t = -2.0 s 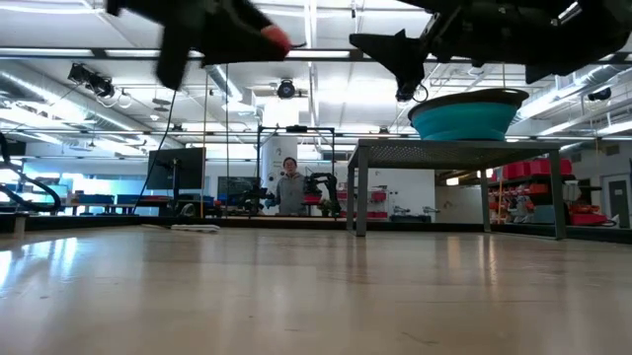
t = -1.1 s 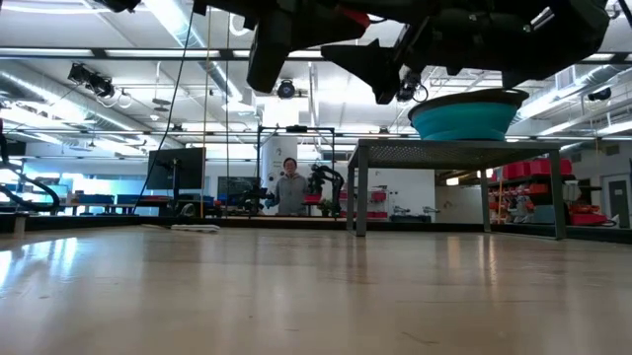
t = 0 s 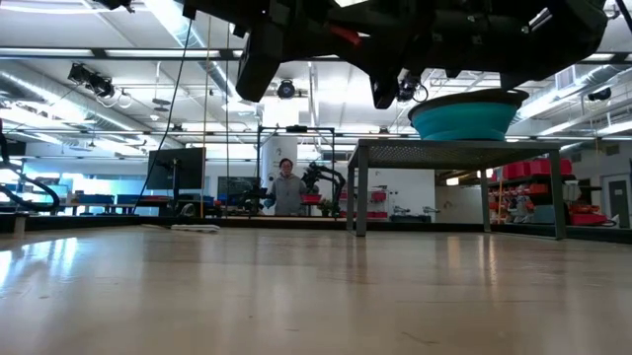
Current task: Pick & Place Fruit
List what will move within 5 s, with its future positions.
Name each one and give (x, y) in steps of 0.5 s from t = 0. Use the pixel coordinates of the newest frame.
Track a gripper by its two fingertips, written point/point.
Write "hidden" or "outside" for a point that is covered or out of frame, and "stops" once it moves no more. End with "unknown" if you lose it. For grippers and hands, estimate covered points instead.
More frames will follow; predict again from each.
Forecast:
red strawberry: (345, 32) (373, 50) (412, 69) (441, 81) hidden hidden hidden hidden hidden hidden hidden
robot's left gripper: (351, 21)/(352, 45) (318, 24)/(335, 52) (322, 128)/(320, 125) (264, 123)/(250, 91) (177, 109)/(131, 57) outside outside outside outside outside outside
robot's right gripper: (327, 22)/(322, 43) (337, 30)/(335, 46) (410, 71)/(414, 77) (434, 90)/(441, 95) (429, 84)/(441, 94) (426, 40)/(422, 62) (432, 12)/(421, 37) (437, 4)/(422, 30) outside/(421, 1) outside/(409, 6) outside/(409, 6)

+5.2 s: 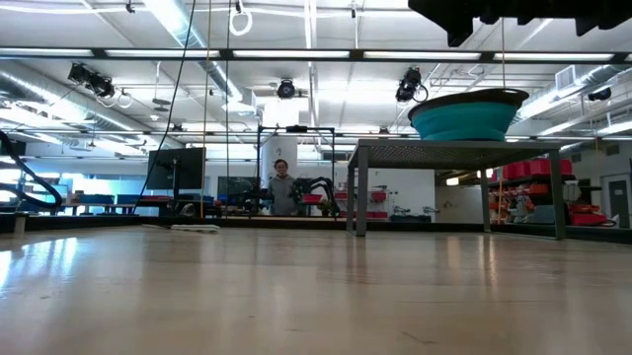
red strawberry: hidden hidden hidden (8, 88) (208, 38) (331, 10) (335, 14) (339, 17) (333, 5) hidden hidden
robot's left gripper: outside outside outside outside (299, 8)/(297, 16) (337, 26)/(339, 34) (342, 21)/(346, 27) (341, 19)/(345, 25) (340, 0)/(336, 18) outside/(343, 1) outside/(342, 3)
robot's right gripper: outside/(409, 4) outside/(409, 3) outside outside outside/(382, 0) outside/(366, 6) outside/(333, 23) (327, 5)/(331, 29) outside/(331, 15) outside/(329, 14) outside/(329, 7)

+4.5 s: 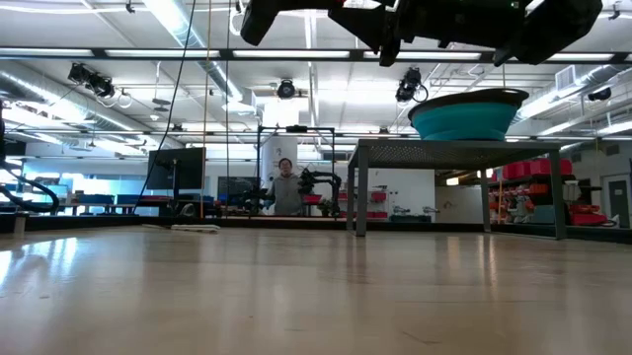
red strawberry: hidden hidden (341, 9) (365, 32) (424, 61) (450, 83) hidden hidden hidden hidden hidden
robot's left gripper: outside/(343, 1) outside/(342, 3) outside/(342, 4) (311, 17)/(316, 39) (283, 125)/(283, 135) (248, 77)/(252, 61) (190, 145)/(202, 134) (176, 167)/(192, 164) (174, 198)/(195, 197) (169, 206)/(191, 205) (181, 219)/(202, 217)
robot's right gripper: outside/(329, 14) outside/(329, 7) outside/(330, 12) (350, 32)/(358, 41) (418, 59)/(428, 62) (439, 81)/(451, 83) (434, 71)/(449, 77) (411, 24)/(413, 44) outside/(409, 15) stops

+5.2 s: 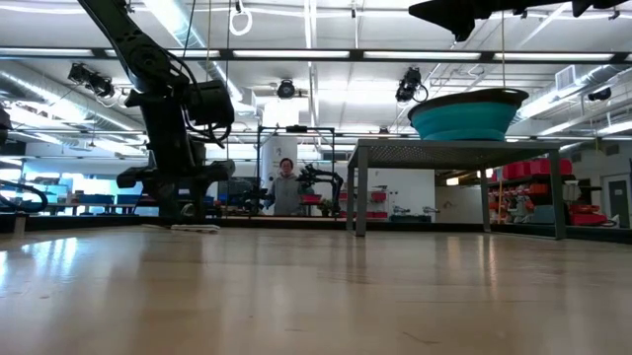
white-handled spoon: (188, 228) (188, 228) (179, 228) (186, 229) (198, 229) (265, 233) (274, 233) (274, 233) (272, 232) (266, 232) (255, 233)
robot's left gripper: (179, 218)/(200, 217) (177, 221)/(199, 220) (177, 231)/(198, 232) (173, 235)/(190, 236) (191, 233)/(201, 233) (238, 207)/(241, 207) (242, 194)/(244, 197) (233, 225)/(233, 225) (239, 211)/(239, 212) (217, 233)/(217, 234) (211, 242)/(212, 243)

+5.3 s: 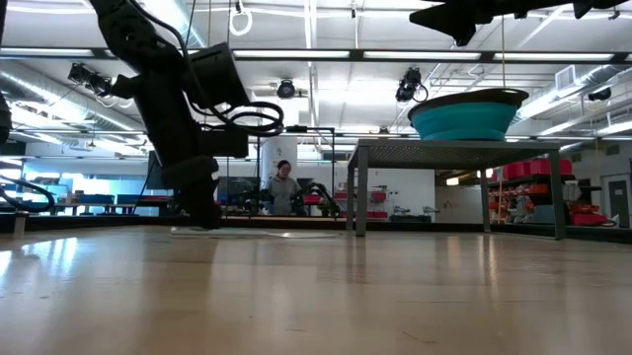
white-handled spoon: (247, 233) (245, 234) (244, 235) (244, 235) (244, 235) (245, 235) (245, 235) (232, 224) (236, 184) (257, 113) (280, 46)
robot's left gripper: (205, 245)/(205, 245) (235, 219)/(235, 220) (253, 203)/(264, 201) (245, 215)/(259, 218) (236, 234)/(252, 239) (229, 248)/(245, 252) (231, 251)/(236, 252) (235, 232)/(240, 231) (244, 209)/(250, 207) (278, 122)/(285, 119) (281, 46)/(287, 43)
robot's right gripper: outside/(410, 19) outside/(410, 19) outside/(410, 20) outside/(410, 20) outside/(410, 20) outside/(410, 20) outside/(410, 20) outside/(410, 20) outside/(410, 20) (401, 4)/(396, 27) outside

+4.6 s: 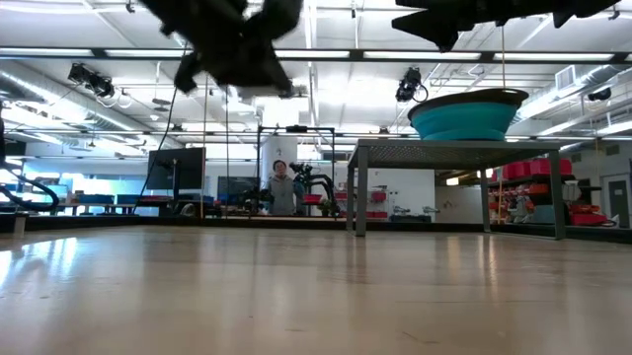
white-handled spoon: (262, 92) (284, 35) (306, 17) hidden (301, 9) (321, 35) (345, 67) (369, 100) (373, 113) (375, 113) (381, 129)
robot's left gripper: (283, 95)/(289, 93) (299, 36)/(304, 32) (331, 9)/(334, 3) outside outside (330, 27)/(334, 22) (359, 76)/(364, 72) (376, 106)/(381, 102) (369, 118)/(373, 114) (374, 118)/(378, 114) (377, 132)/(381, 128)
robot's right gripper: (397, 3)/(393, 26) outside outside outside outside outside outside outside outside outside outside

